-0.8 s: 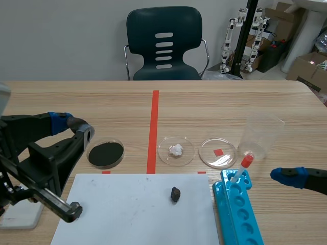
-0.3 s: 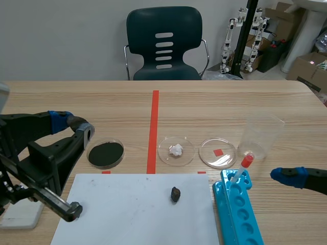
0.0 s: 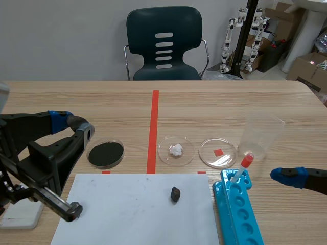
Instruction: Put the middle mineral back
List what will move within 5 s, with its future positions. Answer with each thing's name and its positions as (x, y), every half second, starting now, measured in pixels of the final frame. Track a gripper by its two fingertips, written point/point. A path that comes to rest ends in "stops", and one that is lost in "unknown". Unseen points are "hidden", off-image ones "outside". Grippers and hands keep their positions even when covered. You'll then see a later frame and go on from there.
dark gray mineral rock: (78, 124) (110, 140) (124, 162) hidden hidden hidden hidden hidden (128, 193) stops
robot's left gripper: (71, 121)/(83, 127) (104, 137)/(114, 143) (121, 162)/(130, 167) (113, 185)/(122, 188) (126, 192)/(134, 196) (124, 190)/(133, 193) (120, 188)/(135, 193) (109, 186)/(146, 197) (109, 176)/(148, 187) (103, 148)/(143, 160) (119, 138)/(160, 153)

